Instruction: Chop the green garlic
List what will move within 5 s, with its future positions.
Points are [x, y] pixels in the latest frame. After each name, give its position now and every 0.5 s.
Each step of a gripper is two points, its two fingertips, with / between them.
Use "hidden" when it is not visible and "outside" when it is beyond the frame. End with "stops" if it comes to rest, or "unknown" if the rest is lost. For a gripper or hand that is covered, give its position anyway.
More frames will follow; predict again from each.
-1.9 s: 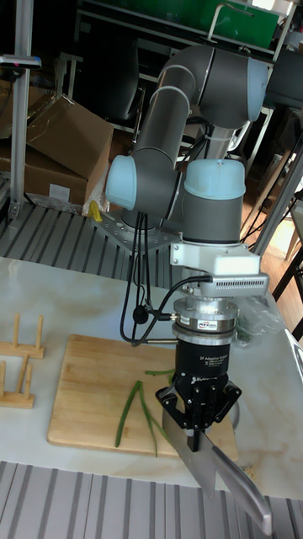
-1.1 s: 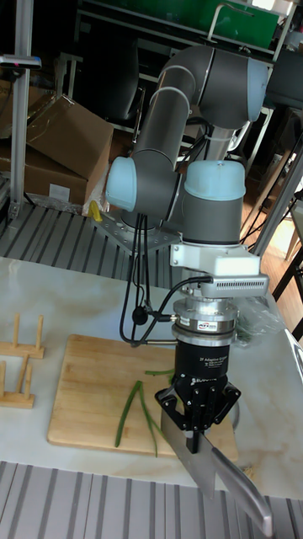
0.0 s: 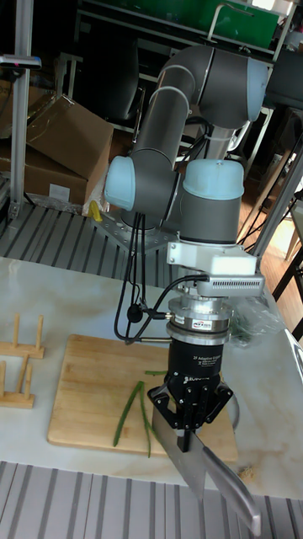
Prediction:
steel cleaver: [199, 459] [190, 456] [185, 452] [181, 449] [177, 445] [173, 440] [169, 436] [166, 432] [166, 429] [165, 426] [162, 423]
green garlic leaves: [138, 413] [134, 415] [131, 416] [130, 416] [128, 413] [125, 409] [121, 405] [117, 401] [117, 399] [116, 397] [116, 395]
black two-finger gripper: [182, 451]/[186, 449] [173, 449]/[177, 447] [168, 445]/[172, 444] [165, 442]/[169, 440] [160, 438]/[164, 436] [157, 434]/[161, 432] [154, 430]/[158, 428] [151, 425]/[155, 424] [151, 423]/[155, 421] [151, 419]/[154, 418] [148, 417]/[152, 416]

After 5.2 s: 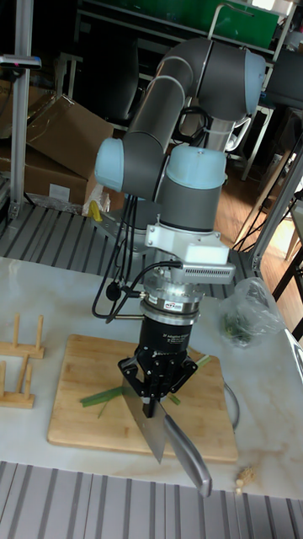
steel cleaver: [161, 422] [165, 413] [168, 404] [171, 397] [161, 390] [151, 386] [144, 390] [142, 391] [140, 392] [138, 393] [136, 395]
black two-finger gripper: [147, 416]/[151, 415] [151, 407]/[155, 405] [154, 397]/[158, 396] [157, 389]/[161, 388] [149, 382]/[152, 381] [140, 377]/[144, 376] [134, 381]/[137, 379] [131, 382]/[135, 380] [129, 383]/[133, 381] [128, 384]/[131, 382] [126, 385]/[130, 384]

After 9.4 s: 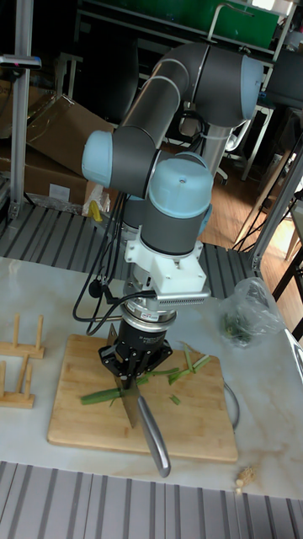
steel cleaver: [135, 399] [135, 400] [135, 400] [134, 398] [132, 397] [132, 396] [131, 393] [135, 388] [142, 382] [144, 373] [144, 362]
black two-finger gripper: [125, 388]/[129, 387] [125, 389]/[129, 388] [125, 390]/[129, 388] [124, 388]/[127, 387] [122, 387]/[126, 385] [121, 386]/[125, 385] [120, 383]/[124, 382] [125, 379]/[129, 377] [131, 373]/[135, 371] [134, 363]/[137, 362] [134, 351]/[137, 350]

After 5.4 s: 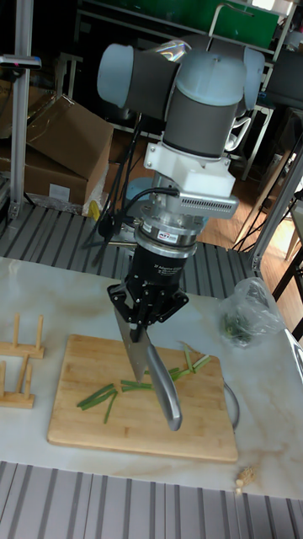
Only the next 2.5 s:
steel cleaver: [143, 352] [140, 352] [137, 352] [135, 353] [138, 353] [141, 353]
black two-finger gripper: [134, 342]/[137, 340] [130, 341]/[134, 340] [127, 340]/[131, 339] [127, 340]/[130, 339] [130, 341]/[134, 340] [133, 341]/[137, 340]

